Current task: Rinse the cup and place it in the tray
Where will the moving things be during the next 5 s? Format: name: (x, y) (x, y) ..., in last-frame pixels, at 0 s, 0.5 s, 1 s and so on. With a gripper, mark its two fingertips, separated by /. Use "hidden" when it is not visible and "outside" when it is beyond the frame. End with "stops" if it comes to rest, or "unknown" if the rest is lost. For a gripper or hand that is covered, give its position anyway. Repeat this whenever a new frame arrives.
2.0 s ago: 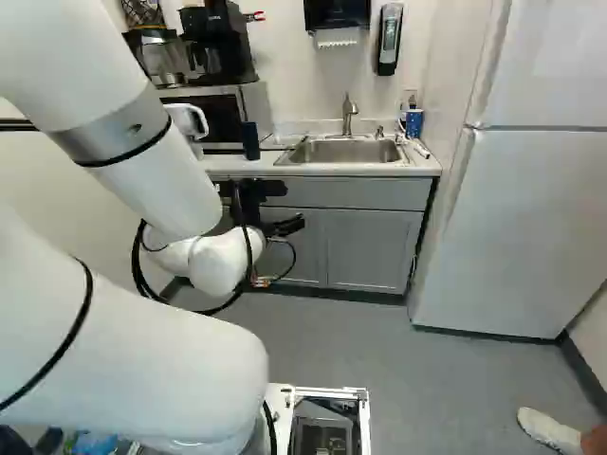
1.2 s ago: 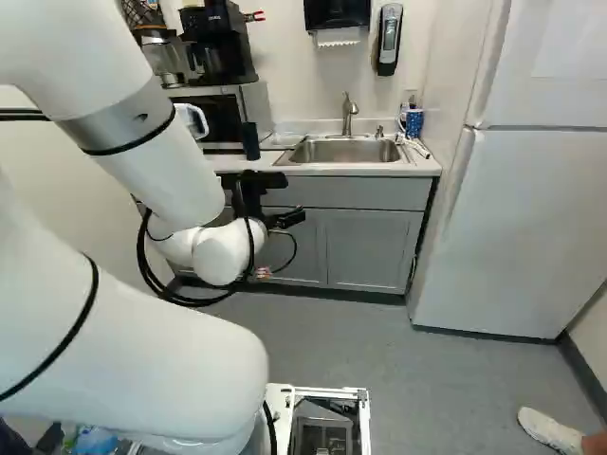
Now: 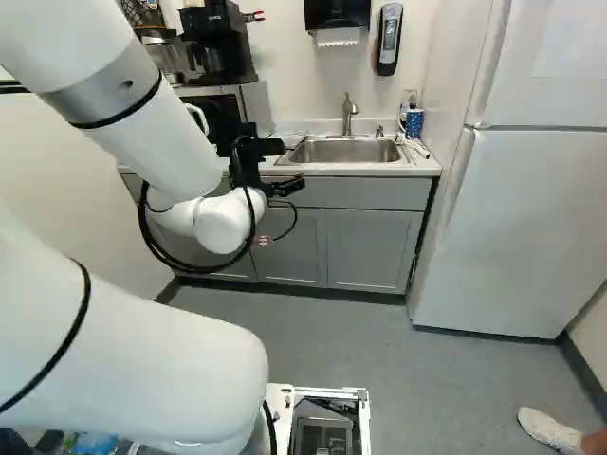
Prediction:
black robot gripper: (254, 177)/(303, 179) (254, 165)/(303, 167) (254, 152)/(303, 154) (254, 141)/(303, 142) (254, 131)/(303, 132) (254, 123)/(303, 124) (254, 116)/(303, 117) (254, 109)/(303, 110) (254, 102)/(303, 102) (254, 96)/(303, 96) (254, 94)/(303, 93)

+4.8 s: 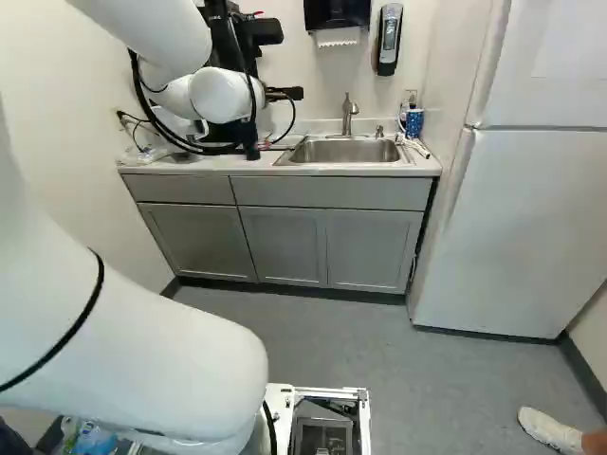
dark tumbler cup: (250, 141) (250, 141) (249, 142) (243, 143) (233, 144) (223, 145) (220, 146) (222, 146) (217, 147) (201, 150) (194, 151)
metal faucet handle: (347, 99) (347, 99) (347, 99) (343, 98) (336, 98) (329, 100) (331, 100) (339, 101) (340, 102) (332, 103) (328, 103)

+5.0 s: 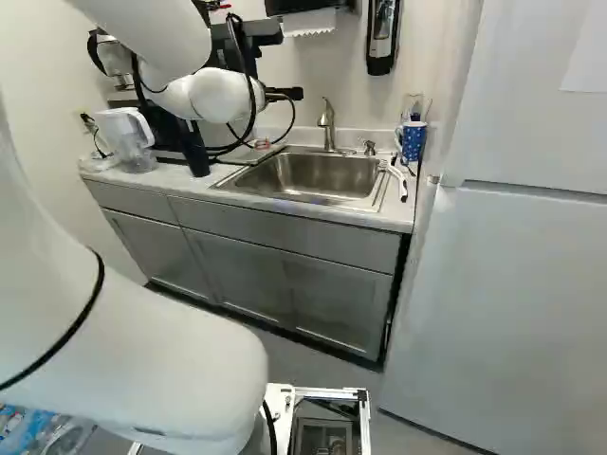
black robot gripper: (254, 94)/(303, 93) (257, 94)/(304, 93) (267, 94)/(311, 94) (275, 94)/(317, 94) (284, 95)/(322, 95) (288, 97)/(325, 97) (292, 99)/(327, 100) (296, 100)/(329, 100) (296, 95)/(329, 95) stops

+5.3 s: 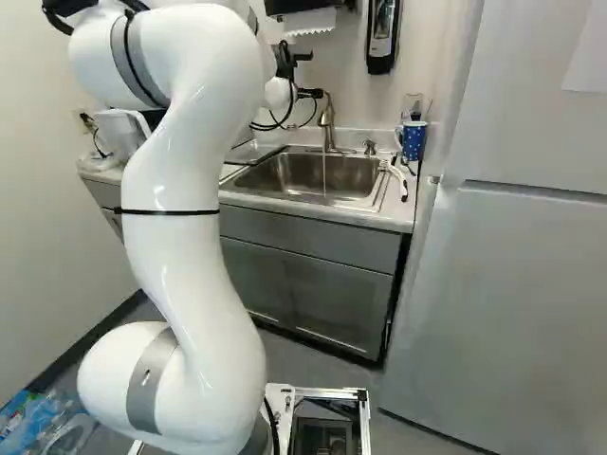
black robot gripper: (289, 93)/(323, 93) (283, 93)/(319, 94) (280, 94)/(319, 94) (280, 108)/(322, 109) (280, 121)/(326, 123) (279, 145)/(323, 149) (271, 152)/(315, 154) (257, 152)/(301, 153) (243, 153)/(287, 153) (228, 154)/(273, 153) (212, 155)/(258, 155)

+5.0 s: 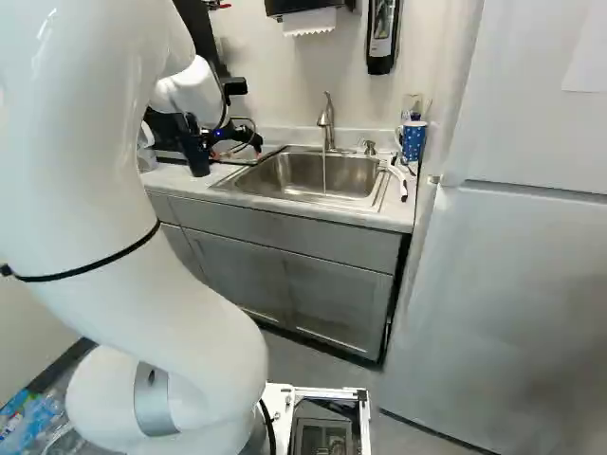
black robot gripper: (212, 155)/(258, 155) (198, 156)/(245, 155) (186, 157)/(232, 155) (183, 156)/(229, 154) (181, 154)/(226, 151) (178, 149)/(222, 147) (177, 147)/(220, 146) (178, 148)/(219, 147) (179, 149)/(218, 148) (181, 149)/(216, 148) (185, 146)/(212, 145)

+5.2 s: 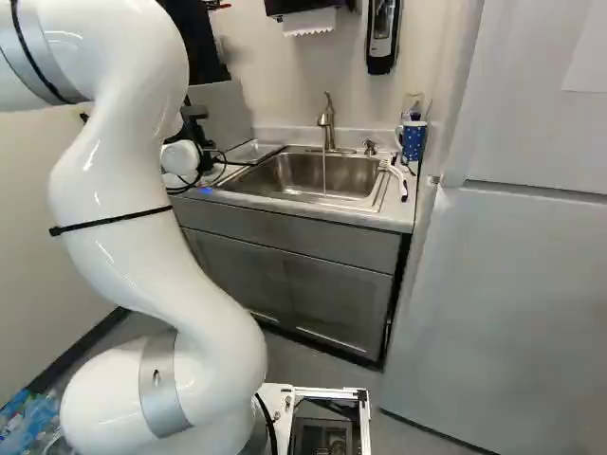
dark tumbler cup: (198, 146) (208, 140) (220, 133) (233, 131) (246, 131) (260, 135) (276, 144) (290, 154) (303, 162) (311, 162) (318, 162)
black robot gripper: (187, 145)/(211, 144) (197, 138)/(221, 137) (208, 132)/(232, 131) (221, 129)/(245, 128) (235, 128)/(259, 128) (249, 132)/(274, 132) (264, 141)/(288, 141) (279, 151)/(303, 151) (292, 159)/(315, 159) (300, 160)/(323, 160) (307, 160)/(330, 160)

